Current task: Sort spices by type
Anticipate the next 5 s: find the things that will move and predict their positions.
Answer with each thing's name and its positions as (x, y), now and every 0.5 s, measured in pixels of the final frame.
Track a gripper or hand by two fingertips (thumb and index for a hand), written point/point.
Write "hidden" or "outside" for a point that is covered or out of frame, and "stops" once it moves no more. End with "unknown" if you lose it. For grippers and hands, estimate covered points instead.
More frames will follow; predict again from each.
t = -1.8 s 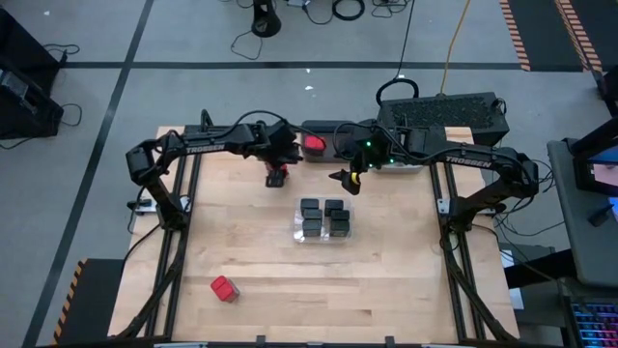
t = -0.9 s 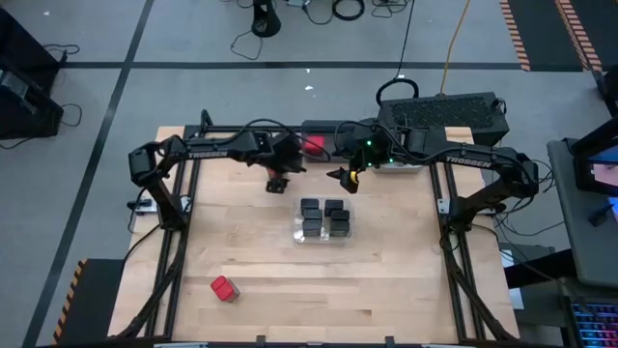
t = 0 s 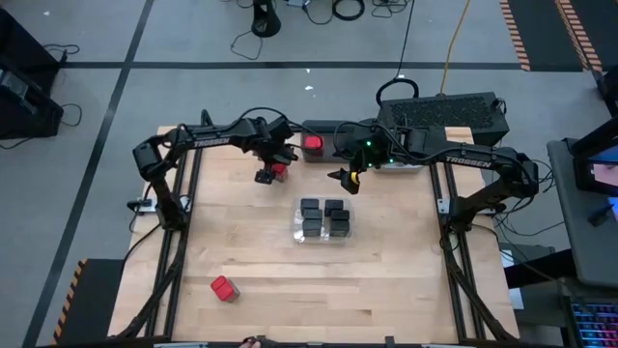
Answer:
red-lidded spice jar: (279, 172) (278, 171) (278, 171) (278, 171) (281, 164) (286, 151) (286, 150) (280, 165) (273, 180) stops
robot's left gripper: (281, 156)/(276, 175) (277, 154)/(272, 173) (278, 156)/(273, 175) (278, 157)/(274, 172) (277, 158)/(276, 170) (277, 151)/(276, 163) (291, 109)/(292, 121) (281, 124)/(282, 134) (257, 154)/(260, 161) (261, 174)/(265, 180) (268, 180)/(269, 183)
robot's right gripper: (328, 174)/(333, 157) (328, 175)/(333, 157) (328, 174)/(333, 157) (328, 175)/(333, 158) (330, 177)/(336, 160) (335, 171)/(341, 154) (347, 159)/(354, 141) (350, 160)/(357, 143) (335, 163)/(342, 147) (305, 168)/(311, 154) (305, 168)/(311, 155)

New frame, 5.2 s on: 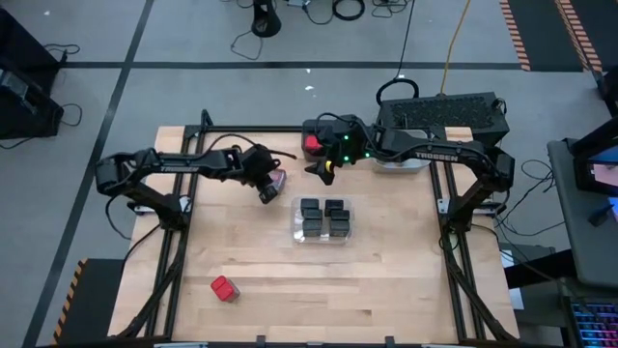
robot's left gripper: (273, 181)/(273, 182) (272, 183)/(272, 183) (274, 181)/(274, 182) (275, 186)/(276, 186) (276, 187)/(276, 187) (277, 186)/(277, 186) (275, 188)/(276, 189) (275, 186)/(275, 186) (273, 197)/(273, 197) (269, 210)/(269, 211) (260, 187)/(261, 188)

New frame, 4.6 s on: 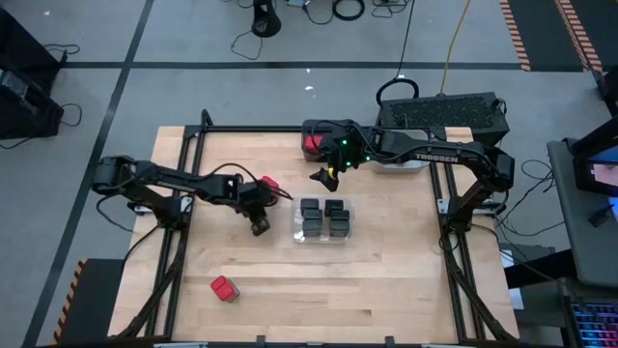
robot's left gripper: (267, 216)/(267, 216) (260, 180)/(260, 181) (261, 181)/(261, 186) (269, 173)/(268, 188) (274, 176)/(268, 191) (276, 175)/(270, 190) (276, 177)/(270, 191) (274, 179)/(265, 192) stops

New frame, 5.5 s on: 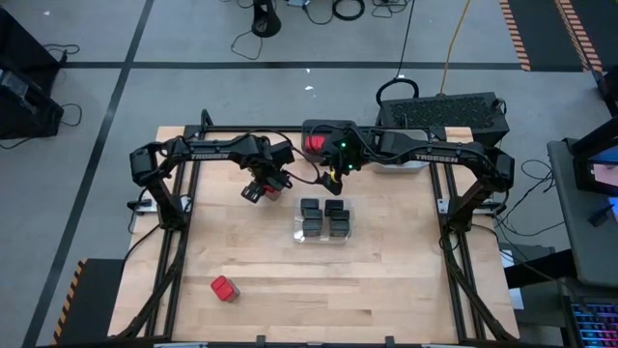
red-lidded spice jar: (270, 189) (289, 162) (308, 136) (323, 116) (323, 123) (321, 126) (319, 128) (318, 129) stops
human hand: outside outside outside (289, 301)/(270, 305) (292, 299)/(274, 303) (291, 299)/(273, 303) (290, 297)/(272, 302) (289, 296)/(269, 299) (288, 294)/(265, 296) (288, 293)/(264, 294) outside
robot's left gripper: (273, 178)/(265, 190) (271, 171)/(265, 183) (289, 121)/(287, 136) (319, 102)/(319, 115) (319, 110)/(319, 123) (317, 114)/(317, 126) (315, 118)/(316, 130) (314, 118)/(314, 131) (313, 117)/(314, 130) (314, 115)/(315, 131) (312, 111)/(315, 129)
robot's right gripper: (314, 182)/(319, 166) (323, 180)/(328, 164) (347, 159)/(355, 143) (355, 160)/(363, 144) stops

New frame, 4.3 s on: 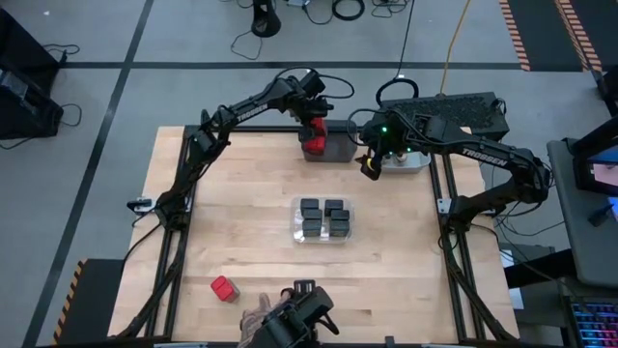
robot's left gripper: (313, 117)/(314, 130) (313, 114)/(315, 132) (309, 105)/(313, 123) (284, 122)/(287, 142) (273, 191)/(272, 215) (243, 238)/(234, 263) (229, 248)/(216, 271) (225, 264)/(212, 286) stops
robot's right gripper: (355, 159)/(363, 142) (355, 159)/(362, 142) (355, 160)/(362, 143) (351, 165)/(358, 147) (347, 168)/(352, 150) (342, 181)/(348, 164) (334, 181)/(344, 165) (329, 197)/(338, 179) (336, 220)/(343, 200) (334, 210)/(345, 193) (335, 212)/(346, 195)

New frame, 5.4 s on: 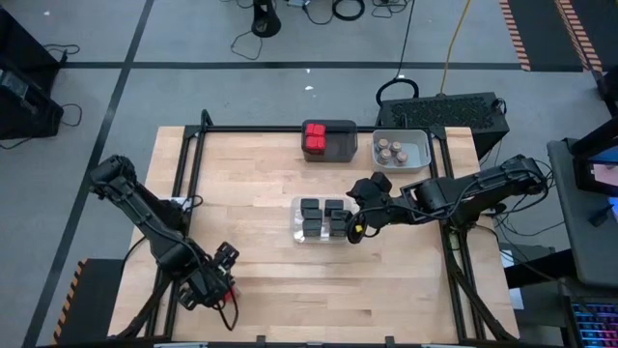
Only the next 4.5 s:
red-lidded spice jar: (226, 291) (227, 291) (228, 291) (229, 290) (229, 289) (228, 289) (242, 276) (257, 265) (266, 262) (275, 258)
robot's left gripper: (229, 272)/(213, 292) (224, 276)/(209, 296) (229, 276)/(212, 295) (235, 281)/(217, 298) (237, 284)/(218, 300) (234, 286)/(220, 299) (240, 267)/(230, 281) (284, 201)/(282, 218) (269, 192)/(267, 206) (256, 207)/(256, 223)
robot's right gripper: (335, 213)/(346, 195) (337, 213)/(347, 196) (336, 212)/(347, 195) (336, 212)/(347, 195) (335, 214)/(346, 196) (335, 214)/(346, 196) (336, 214)/(346, 196) (347, 229)/(354, 207) (335, 212)/(343, 191) (299, 243)/(301, 220)

